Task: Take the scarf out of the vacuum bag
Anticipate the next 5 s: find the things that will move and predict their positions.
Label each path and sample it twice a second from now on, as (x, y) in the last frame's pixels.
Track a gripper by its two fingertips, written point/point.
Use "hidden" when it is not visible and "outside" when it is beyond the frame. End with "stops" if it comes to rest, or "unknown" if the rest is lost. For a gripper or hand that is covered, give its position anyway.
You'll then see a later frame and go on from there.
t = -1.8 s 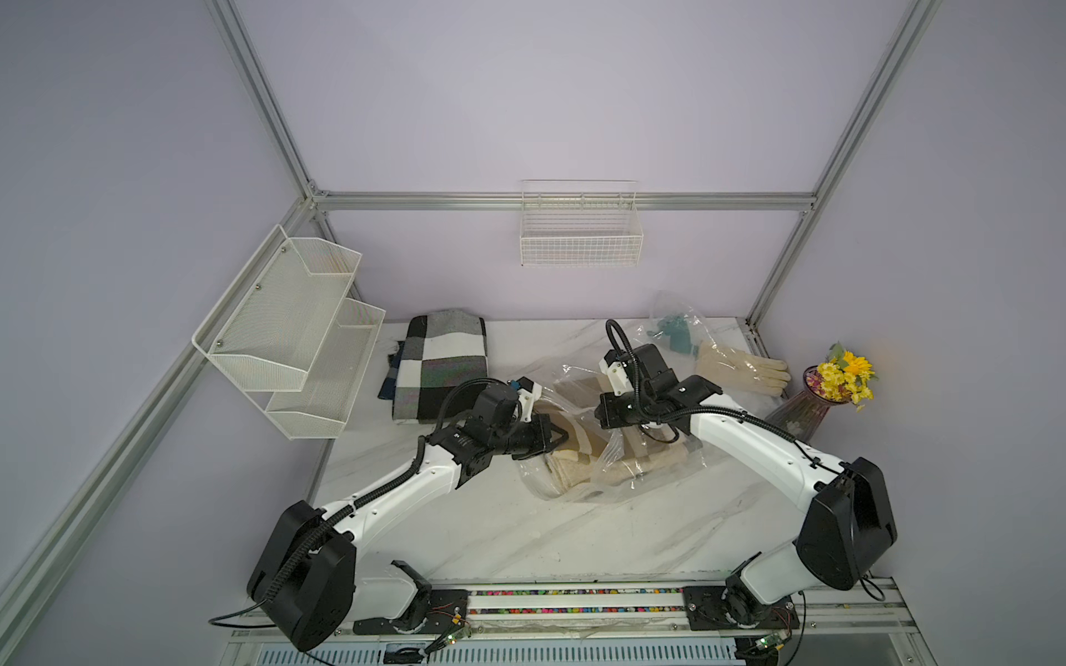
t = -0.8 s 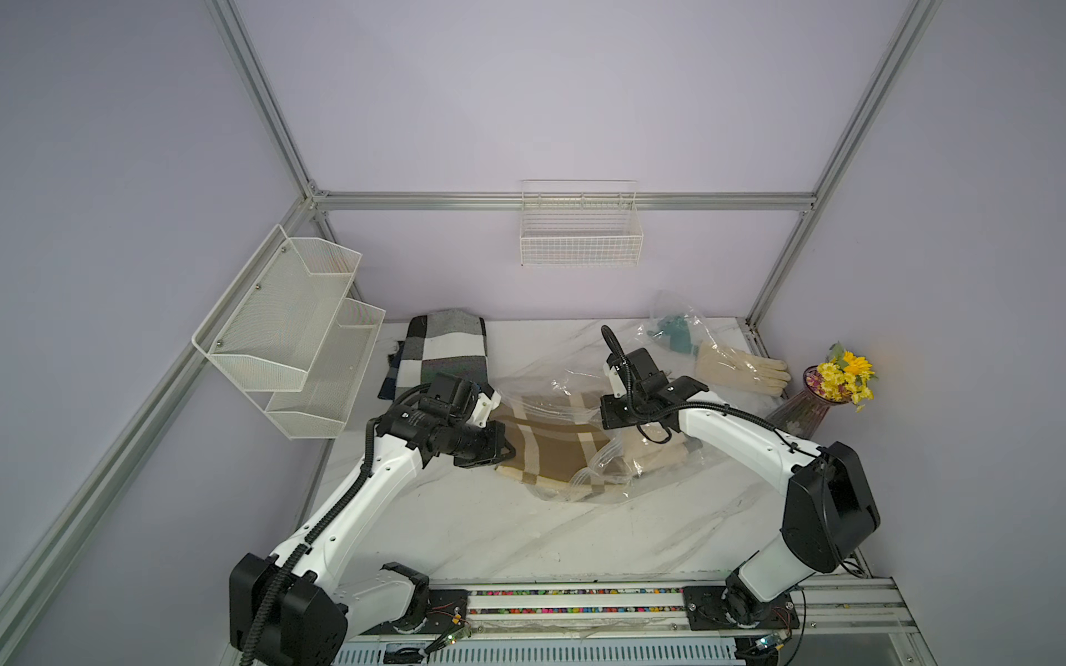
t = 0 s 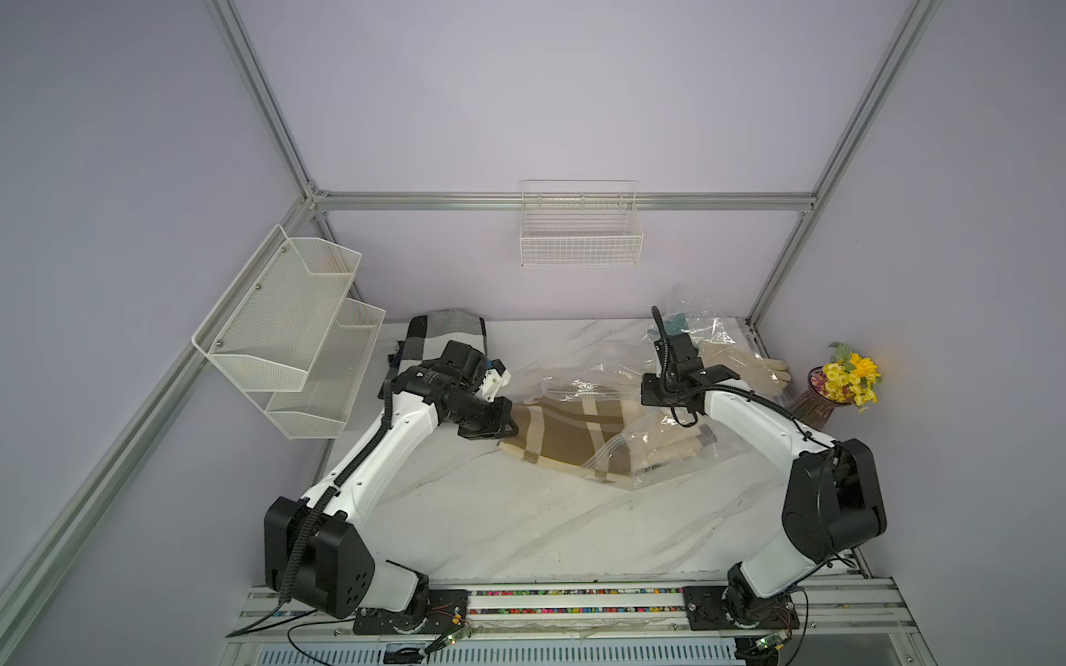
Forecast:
brown plaid scarf: (563, 436) (546, 436) (511, 441) (466, 453) (453, 430) (453, 412) (450, 393) (451, 379) (451, 371) (449, 364) (447, 363)
robot's left gripper: (515, 431)/(517, 431) (489, 441)/(491, 441) (445, 429)/(447, 430) (415, 422)/(417, 424) (424, 389)/(426, 391) (418, 364)/(420, 365) (416, 346)/(418, 347) (415, 328)/(417, 328) (419, 318)/(421, 318) (421, 303)/(423, 303) (396, 293)/(436, 301)

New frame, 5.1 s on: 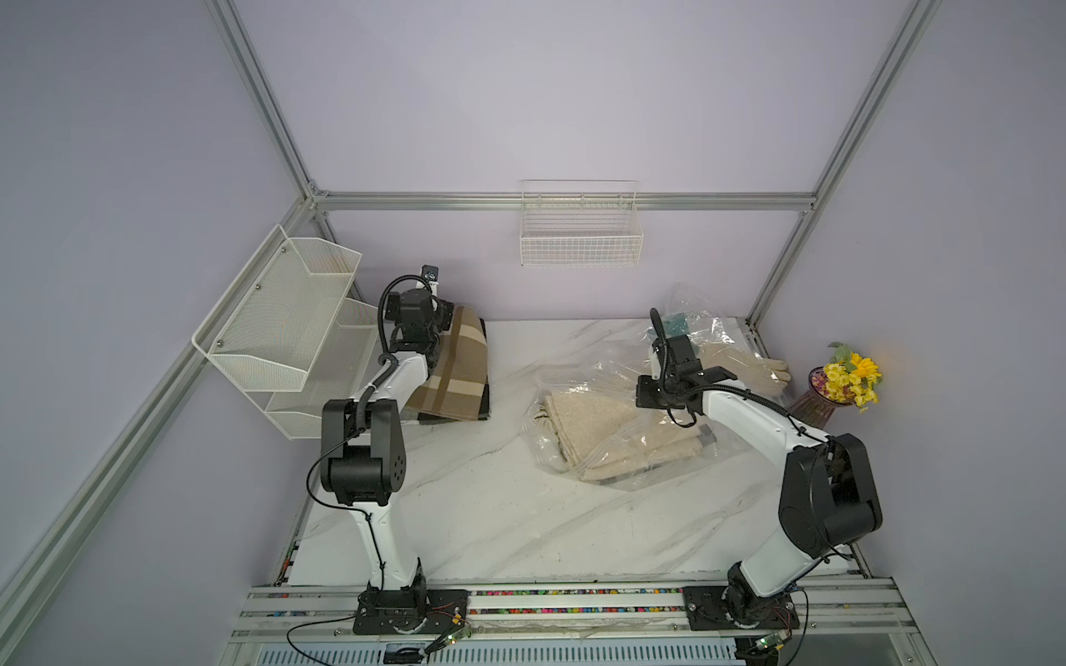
robot's left gripper: (398, 292)/(439, 300) (425, 290)/(463, 298) (450, 327)/(486, 329) (466, 334)/(479, 334) (438, 333)/(465, 324) (443, 328)/(471, 314) (449, 337)/(475, 321) (520, 398)/(541, 386) (552, 430)/(571, 420) (566, 459)/(584, 448) (566, 460)/(584, 449)
robot's right gripper: (643, 395)/(643, 395) (643, 396)/(643, 396) (642, 396)/(642, 396) (642, 396)/(642, 396) (641, 396)/(642, 396) (641, 396)/(641, 396) (634, 397)/(635, 397) (620, 390)/(621, 390) (619, 394)/(619, 394) (617, 408)/(618, 408) (616, 423)/(617, 423)

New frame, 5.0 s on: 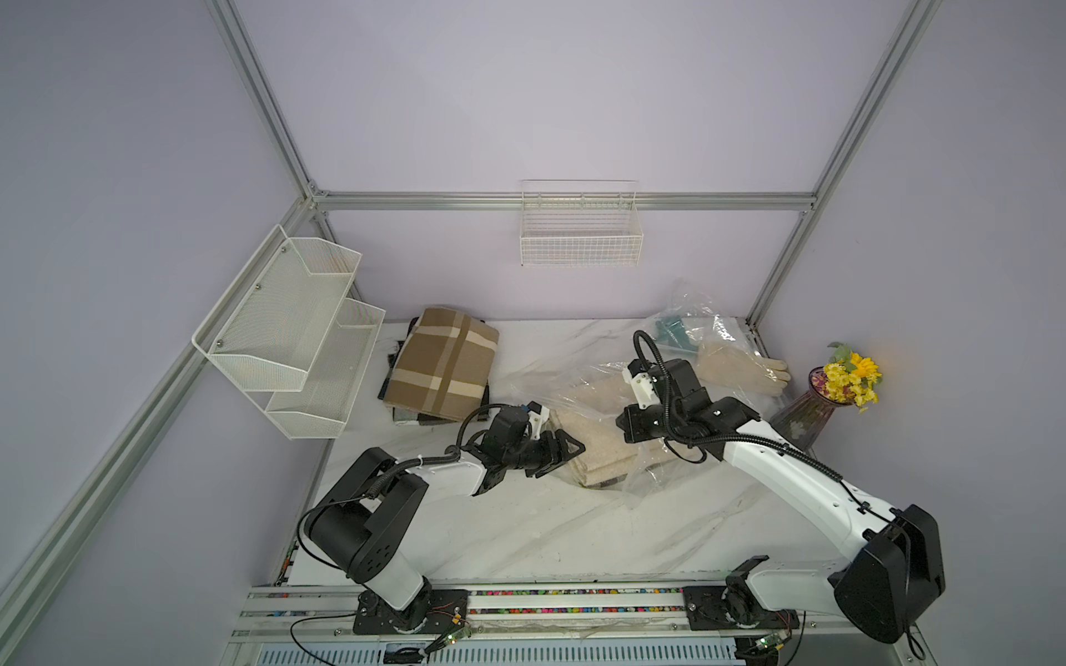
robot's left gripper: (566, 460)/(584, 449) (567, 463)/(584, 452) (574, 450)/(589, 439) (575, 447)/(590, 437) (573, 455)/(588, 445) (580, 448)/(592, 438) (579, 458)/(591, 448) (588, 446)/(589, 446) (591, 434)/(592, 433) (581, 439)/(582, 439) (566, 439)/(568, 439)

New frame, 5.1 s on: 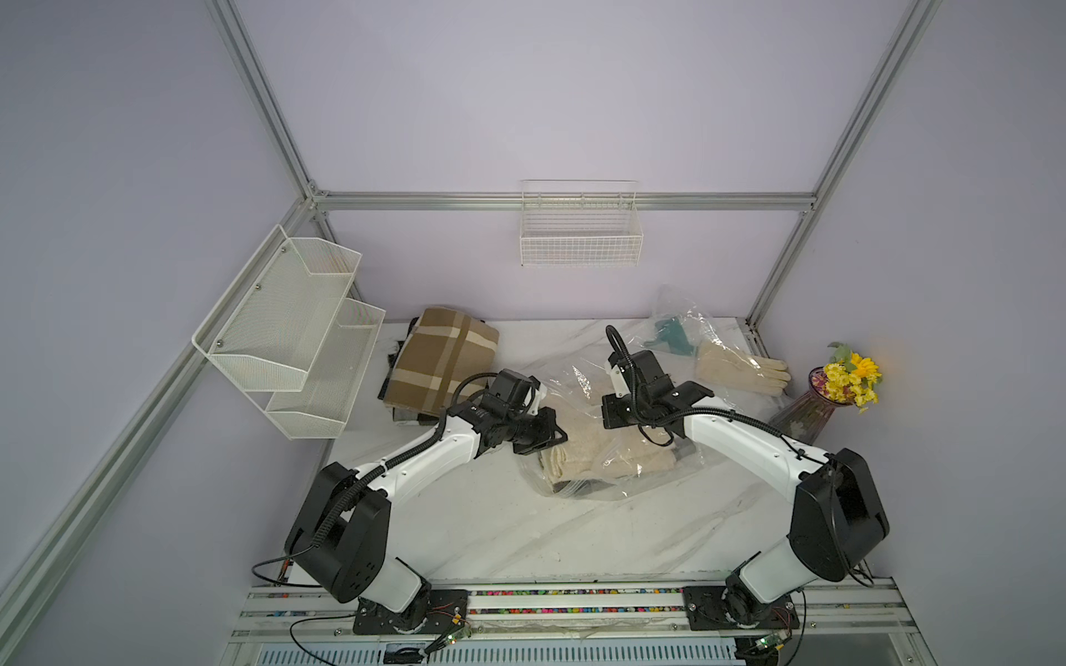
beige scarf: (608, 436) (604, 436) (595, 438) (578, 444) (551, 446) (510, 445) (465, 461) (439, 426) (430, 380) (437, 364) (440, 358)
robot's left gripper: (564, 438)/(566, 438) (562, 431)/(564, 431) (554, 435)/(555, 434) (535, 438)/(536, 438) (501, 432)/(503, 432) (455, 435)/(456, 435) (414, 419)/(415, 420) (415, 372)/(416, 373) (413, 324)/(414, 326) (418, 310)/(419, 311) (430, 296)/(431, 297)
robot's right gripper: (604, 411)/(605, 411) (609, 415)/(610, 415) (628, 409)/(628, 409) (640, 405)/(641, 405) stops

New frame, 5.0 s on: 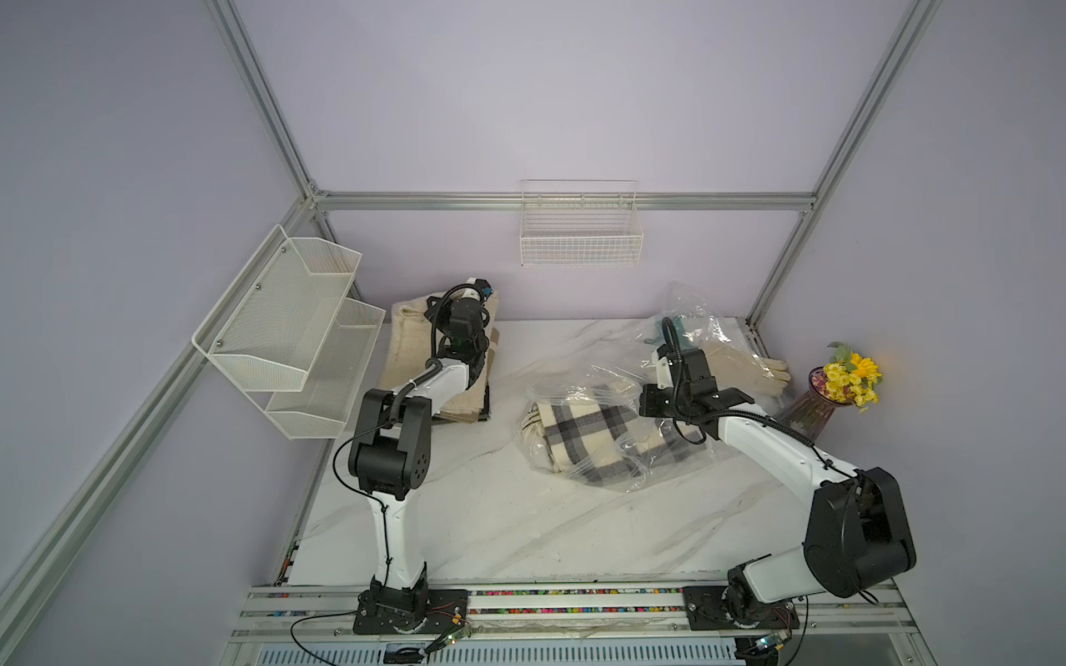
robot's left gripper: (431, 297)/(432, 298) (423, 298)/(429, 303) (405, 293)/(435, 310) (406, 305)/(436, 321) (400, 298)/(433, 314) (402, 315)/(449, 315) (476, 403)/(512, 396) (525, 437)/(554, 428) (539, 460)/(566, 446) (546, 458)/(571, 443) (562, 457)/(579, 447)
robot's right gripper: (642, 399)/(642, 399) (641, 402)/(641, 402) (640, 402)/(640, 402) (640, 402)/(640, 402) (638, 402)/(639, 402) (633, 400)/(633, 401) (629, 398)/(629, 398) (621, 402)/(621, 402) (612, 404)/(612, 404) (596, 404)/(596, 404) (594, 408)/(594, 408)

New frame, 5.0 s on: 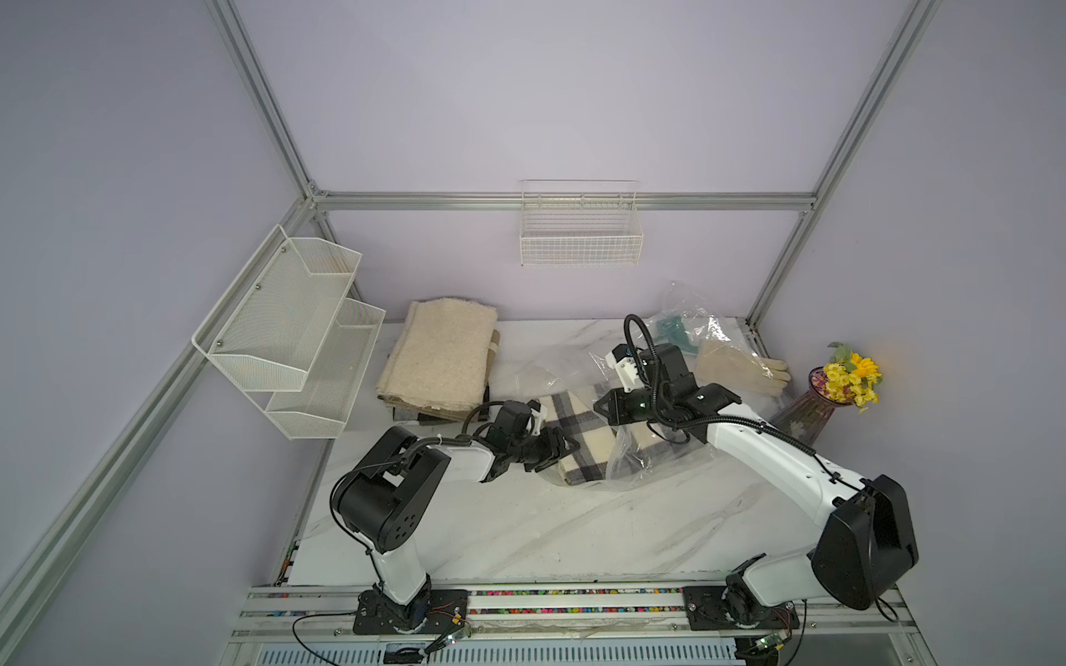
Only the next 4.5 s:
cream and grey plaid scarf: (615, 433) (619, 433) (617, 435) (618, 432) (621, 428) (635, 416) (630, 414) (613, 412) (587, 408) (557, 408)
robot's left gripper: (564, 456)/(580, 447) (575, 435)/(590, 426) (567, 454)/(584, 444) (563, 462)/(582, 451) (582, 448)/(585, 446) (600, 417)/(602, 416) (589, 420)/(591, 420) (567, 411)/(569, 411) (549, 397)/(552, 398) (520, 396)/(522, 397)
robot's right gripper: (594, 408)/(594, 408) (594, 409)/(594, 409) (593, 409)/(594, 409) (594, 409)/(594, 409) (598, 405)/(598, 405) (610, 391)/(610, 391) (617, 378)/(618, 378) stops

